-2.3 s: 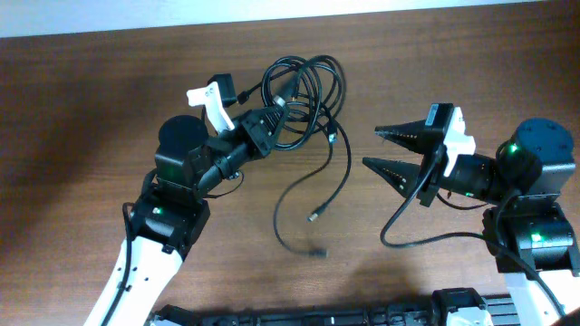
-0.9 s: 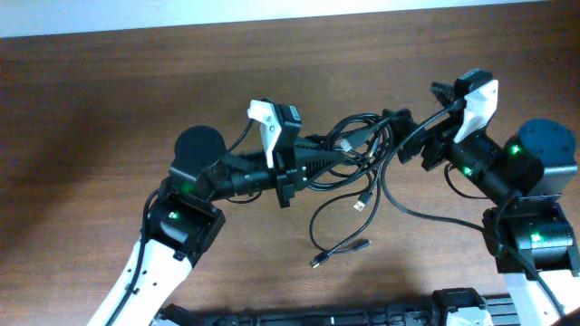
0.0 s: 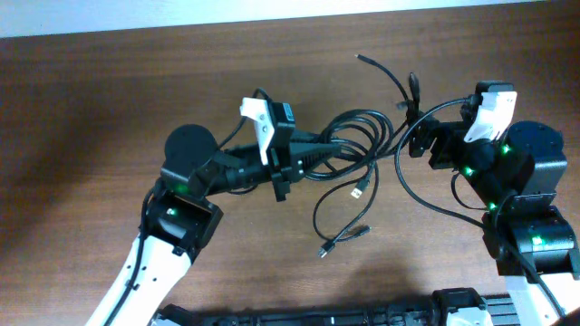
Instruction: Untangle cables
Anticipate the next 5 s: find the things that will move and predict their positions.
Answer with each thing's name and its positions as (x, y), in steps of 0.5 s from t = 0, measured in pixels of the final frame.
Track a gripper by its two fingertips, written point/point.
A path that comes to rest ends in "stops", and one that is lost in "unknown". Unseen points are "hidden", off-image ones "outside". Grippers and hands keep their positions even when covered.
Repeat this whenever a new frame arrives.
black cable: (373, 127) (358, 122) (350, 121) (373, 133) (402, 145) (389, 146) (376, 147) (376, 146) (374, 144) (366, 144) (362, 148)
thin black cable: (349, 177) (339, 170) (333, 170) (340, 180) (354, 185) (357, 182) (361, 179) stops
thin black cable: (355, 172) (345, 166) (339, 166) (347, 178) (360, 183) (362, 173) (364, 163) stops
robot's left gripper: (338, 145)/(338, 145) (325, 132)/(326, 133) (323, 141)/(324, 142) (336, 159)/(336, 160) (351, 167)/(352, 168) (353, 149)/(359, 186) (327, 120)/(353, 169) (309, 119)/(342, 147) (302, 123)/(337, 147) (285, 130)/(325, 145) (293, 116)/(331, 133)
robot's right gripper: (411, 111)/(460, 109) (399, 118)/(445, 110) (383, 147)/(424, 115) (373, 166)/(407, 122) (373, 173)/(395, 135) (383, 156)/(383, 156) (395, 137)/(395, 137) (396, 134)/(396, 134) (390, 140)/(390, 140) (386, 144)/(386, 144) (381, 156)/(381, 156)

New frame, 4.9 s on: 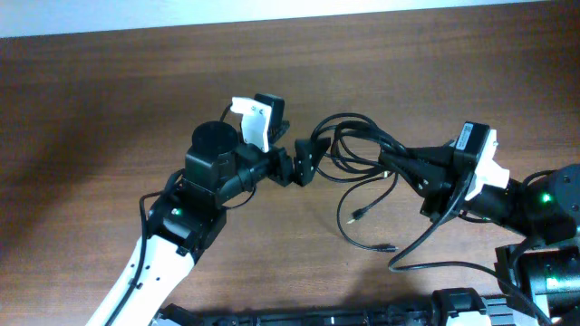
black cable: (362, 147) (359, 154) (355, 161) (353, 162) (350, 163) (354, 154) (367, 131) (388, 114) (411, 111) (402, 140) (375, 186)
thin black cable: (362, 179) (368, 187) (373, 195) (374, 193) (375, 191) (379, 181) (388, 158) (401, 144) (416, 138) (407, 158) (382, 195)
thin black cable: (364, 161) (364, 164) (364, 168) (364, 166) (363, 165) (368, 155) (380, 132) (399, 111) (419, 107) (409, 136) (380, 181)
robot's left gripper: (290, 125)/(329, 141) (294, 130)/(331, 139) (279, 155)/(318, 157) (241, 155)/(279, 146) (230, 149)/(265, 137) (261, 138)/(289, 142) (290, 150)/(299, 178) (269, 157)/(294, 175) (210, 159)/(252, 168) (181, 151)/(227, 160) (240, 134)/(276, 148)
robot's right gripper: (384, 150)/(384, 150) (379, 161)/(380, 161) (381, 156)/(381, 156) (384, 149)/(384, 149) (386, 145)/(386, 145) (386, 144)/(386, 144) (406, 116)/(406, 115) (456, 73)/(456, 73) (445, 78)/(445, 78) (438, 87)/(438, 87) (377, 169)/(377, 169)

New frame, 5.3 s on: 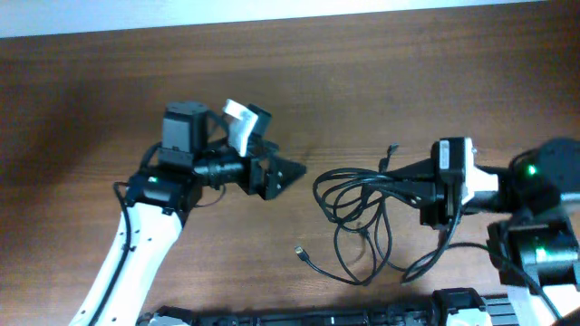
black cable: (358, 213) (360, 213) (362, 206) (364, 189) (365, 171) (367, 153) (369, 132) (372, 126) (371, 127) (370, 132) (374, 119)
thin black cable: (367, 217) (369, 217) (375, 214) (379, 203) (382, 191) (385, 179) (386, 165) (388, 159) (385, 156) (379, 156) (380, 147)
thin black cable: (362, 208) (364, 208) (366, 202) (366, 190) (365, 177) (364, 164) (369, 145) (372, 138) (371, 138) (368, 148) (371, 137)
robot's left gripper: (283, 151)/(308, 172) (316, 175)/(337, 199) (325, 179)/(346, 202) (314, 182)/(344, 203) (249, 188)/(289, 200) (305, 150)/(332, 170) (323, 136)/(348, 143) (326, 136)/(359, 128) (328, 131)/(360, 120) (319, 113)/(349, 103) (300, 117)/(325, 103)
robot's right gripper: (368, 180)/(368, 180) (366, 181)/(366, 181) (369, 178)/(369, 178) (370, 175)/(370, 175) (370, 170)/(370, 170) (382, 104)/(382, 104) (397, 82)/(398, 82) (395, 84)/(395, 84) (397, 83)/(398, 83) (398, 87)/(398, 87) (409, 69)/(409, 69)

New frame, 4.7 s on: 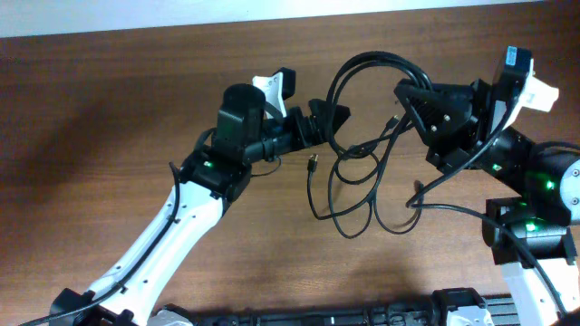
black cable: (370, 134) (376, 109) (385, 97) (394, 86) (390, 99) (390, 106) (393, 115) (394, 121) (391, 118) (388, 113) (386, 108)
thin black cable: (376, 156) (382, 140) (391, 134) (399, 127) (396, 130) (392, 128) (403, 130) (409, 105) (397, 98) (383, 96) (375, 99)
thin black cable: (367, 152) (374, 127) (381, 121) (388, 116) (385, 123) (386, 126) (389, 134) (391, 137) (390, 134) (387, 130) (385, 128)
robot's left gripper: (319, 123)/(349, 112) (310, 106)/(332, 98) (345, 115)/(365, 115) (329, 105)/(349, 103) (355, 107)/(378, 110) (356, 101)/(382, 103) (365, 97)/(396, 97) (368, 104)/(399, 102) (291, 96)/(324, 83) (277, 97)/(305, 93) (293, 120)/(298, 148)
robot's right gripper: (399, 85)/(400, 85) (410, 65)/(410, 64) (417, 57)/(418, 57) (439, 39)/(439, 39) (426, 55)/(426, 55) (434, 67)/(434, 67) (434, 75)/(434, 75) (435, 80)/(435, 80) (432, 77)/(432, 76) (438, 65)/(438, 64) (428, 39)/(428, 39)

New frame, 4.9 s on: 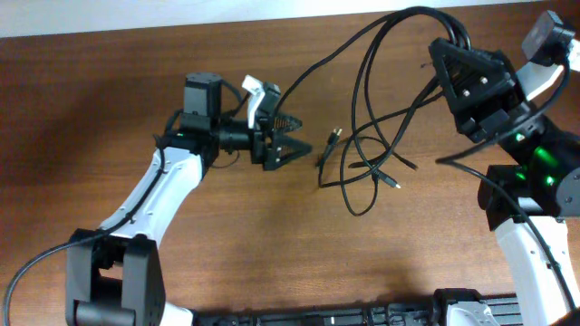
black cable: (385, 109) (388, 104) (373, 127) (385, 146) (390, 154) (388, 161) (386, 169) (384, 167) (382, 158) (381, 149) (343, 104)
thin black cable: (372, 95) (390, 113) (376, 136) (394, 168) (402, 181) (401, 189) (399, 196) (397, 196) (394, 191) (391, 186) (314, 140)
thin black cable: (385, 127) (385, 131) (382, 154) (399, 178) (406, 188) (407, 195) (408, 203) (406, 204) (403, 199) (401, 195) (320, 149)
robot's left gripper: (302, 125)/(311, 149) (283, 108)/(281, 151) (237, 88)/(271, 117) (190, 93)/(238, 104) (190, 100)/(238, 110) (192, 110)/(239, 118) stops
robot's right gripper: (433, 44)/(433, 44) (422, 35)/(423, 35) (405, 68)/(405, 68) (444, 83)/(452, 85) (424, 113)/(456, 117) (415, 146)/(465, 149) (373, 192)/(413, 182) (367, 228)/(406, 221) (388, 231)/(388, 231) (356, 136)/(356, 136) (372, 16)/(372, 16)

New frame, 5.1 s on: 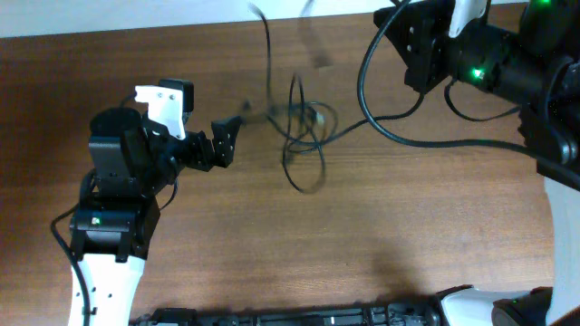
black cable: (335, 95) (376, 91) (389, 84) (384, 84) (368, 81) (354, 68) (394, 85) (469, 122) (544, 158) (569, 168) hidden
thin black cable: (299, 131) (324, 174) (321, 169) (323, 169) (327, 171) stops
thin black cable: (304, 140) (329, 183) (325, 178) (327, 177) (332, 179) stops
robot's right gripper: (377, 19)/(377, 19) outside outside outside (340, 17)/(340, 17) (323, 1)/(323, 1) outside outside outside outside outside

